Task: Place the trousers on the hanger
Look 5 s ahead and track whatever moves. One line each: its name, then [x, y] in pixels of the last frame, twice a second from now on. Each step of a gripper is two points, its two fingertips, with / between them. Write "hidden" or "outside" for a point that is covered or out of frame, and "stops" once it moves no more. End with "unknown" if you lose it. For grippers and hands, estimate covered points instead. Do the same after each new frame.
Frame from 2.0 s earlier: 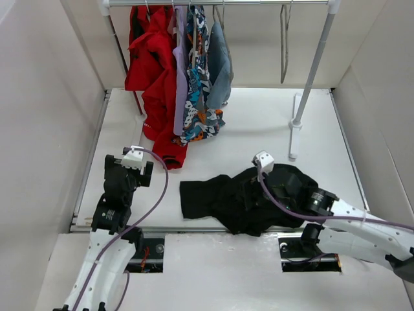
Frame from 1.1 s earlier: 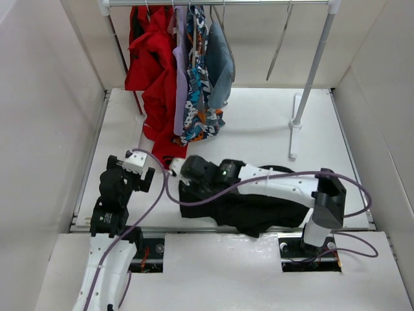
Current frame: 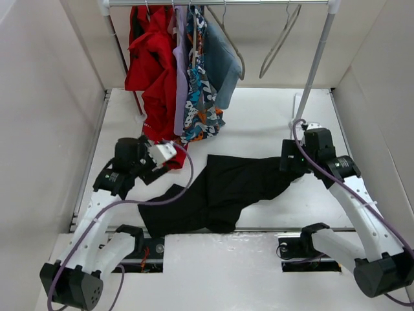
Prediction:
black trousers: [219, 192] [219, 192] [219, 191] [242, 183] [249, 179] [257, 178] [266, 177] [253, 172] [246, 171] [245, 172] [241, 175]
left gripper: [144, 137]/[166, 170] [173, 183]/[173, 197] [170, 181]/[171, 192] [170, 178]/[171, 189] [184, 177]/[185, 184] [187, 170]/[188, 175] [164, 144]/[166, 148] [164, 147]/[166, 154] [172, 165]/[175, 184] [172, 182]/[172, 194] [170, 191]/[169, 203]
right gripper: [283, 170]/[284, 149] [274, 173]/[281, 150] [288, 170]/[289, 166] [323, 149]/[324, 144] [325, 146]/[326, 141] [328, 145]/[329, 140] [339, 139]/[335, 133] [333, 150]/[309, 137] [342, 171]/[321, 153] [335, 172]/[321, 159] [329, 166]/[326, 162]

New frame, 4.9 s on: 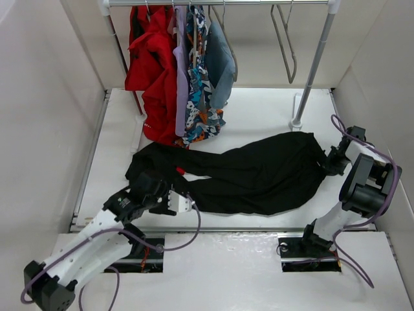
black trousers: [241, 176] [244, 171] [238, 156] [235, 162] [234, 172] [234, 172] [225, 165] [227, 174] [227, 181] stops
left gripper: [166, 196]/[164, 207] [190, 167]/[189, 182] [164, 145]/[165, 152] [144, 160]/[145, 165] [140, 165]/[144, 178] [137, 177]/[139, 183] [109, 161]/[112, 165] [110, 180]/[112, 184] [105, 191]/[114, 201] [100, 149]/[104, 174] [120, 141]/[126, 164]
right gripper: [327, 170]/[323, 166] [343, 145]/[341, 143] [352, 140]/[350, 137] [351, 143]/[349, 140] [348, 145]/[346, 142] [347, 144]/[345, 141] [344, 146]/[342, 143] [338, 165]/[336, 162] [347, 179]/[334, 163] [351, 178]/[334, 159] [342, 167]/[320, 149]

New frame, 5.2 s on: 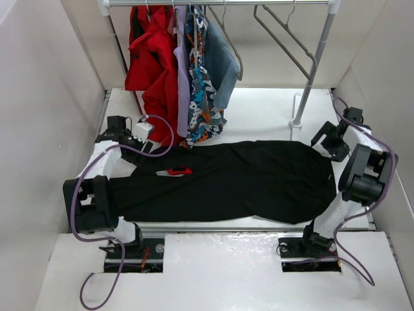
black trousers: [228, 183] [228, 183] [228, 183] [227, 183] [226, 179] [225, 177] [219, 178] [208, 180] [201, 189] stops
left gripper: [132, 144]/[140, 163] [140, 150]/[145, 170] [139, 152]/[145, 170] [139, 160]/[142, 164] [129, 141]/[132, 144] [122, 141]/[124, 145] [114, 150]/[117, 154] [111, 163]/[114, 166] [119, 199]/[124, 202] [119, 206]/[132, 215] [115, 200]/[131, 210]
right gripper: [336, 161]/[312, 144] [338, 157]/[314, 143] [340, 156]/[318, 144] [326, 154]/[322, 151] [330, 144]/[326, 141] [334, 135]/[331, 132] [331, 134]/[328, 131] [329, 145]/[326, 142] [328, 165]/[325, 161] [326, 177]/[323, 173] [334, 191]/[312, 169]

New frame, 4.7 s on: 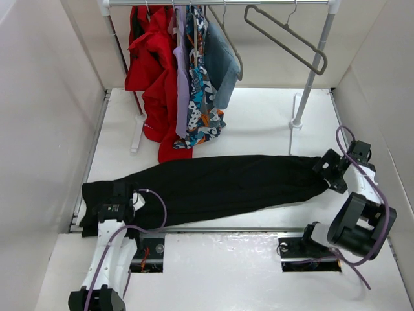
black trousers: [201, 190] [203, 190] [218, 188] [240, 179] [256, 161] [268, 176] [249, 191] [238, 195] [228, 197] stops
left gripper: [118, 207]/[133, 217] [115, 193]/[131, 205] [123, 177]/[136, 193] [135, 166]/[147, 182] [148, 170]/[157, 184] [161, 169]/[167, 183] [164, 170]/[169, 184] [164, 169]/[168, 182] [159, 167]/[164, 180] [146, 152]/[154, 169] [145, 137]/[160, 167]
right gripper: [336, 192]/[314, 169] [334, 186]/[315, 168] [333, 161]/[330, 158] [334, 135]/[332, 131] [351, 100]/[349, 95] [340, 108]/[339, 103] [242, 155]/[241, 150] [193, 181]/[193, 177] [173, 186]/[173, 181] [155, 205]/[152, 189] [195, 202]/[194, 180]

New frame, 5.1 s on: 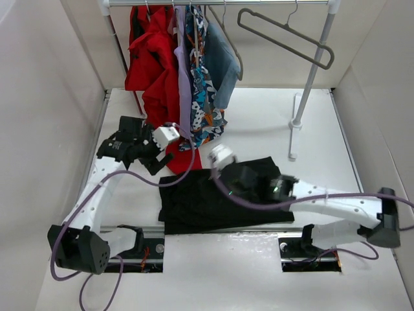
black trousers: [226, 197] [226, 197] [231, 193] [241, 186] [242, 186] [247, 185] [237, 186] [226, 188] [222, 188] stops
left gripper: [146, 134]/[163, 167] [166, 160]/[177, 178] [164, 174]/[168, 181] [170, 165]/[174, 179] [190, 173]/[192, 199] [200, 197]/[195, 214] [187, 193]/[182, 211] [174, 190]/[169, 209] [171, 182]/[165, 205] [173, 159]/[185, 194] [175, 150]/[196, 187]
right gripper: [209, 199]/[208, 176] [272, 175]/[258, 169] [283, 164]/[277, 161] [287, 158]/[284, 154] [286, 160]/[283, 156] [292, 160]/[289, 156] [297, 162]/[287, 156] [302, 165]/[285, 156] [300, 173]/[280, 168] [303, 102]/[281, 95] [325, 67]/[308, 63]

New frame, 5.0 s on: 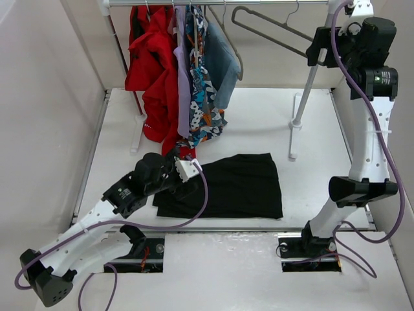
grey clothes hanger: [283, 33] [263, 36] [257, 40] [251, 39] [254, 39] [254, 37] [257, 37] [261, 65] [258, 142] [256, 182] [254, 189]
left gripper: [175, 150]/[196, 187] [176, 151]/[196, 188] [177, 152]/[197, 189] [177, 152]/[197, 189] [177, 152]/[197, 189] [175, 152]/[195, 189] [175, 151]/[195, 188] [178, 142]/[200, 180] [203, 132]/[218, 159] [223, 141]/[240, 154] [229, 148]/[246, 160]
right gripper: [326, 66]/[309, 62] [315, 80]/[306, 70] [303, 89]/[290, 74] [288, 82]/[263, 69] [264, 69]/[245, 52] [254, 62]/[246, 50] [255, 61]/[250, 51] [260, 97]/[257, 90] [260, 167]/[259, 160] [256, 203]/[256, 198] [252, 211]/[252, 206]

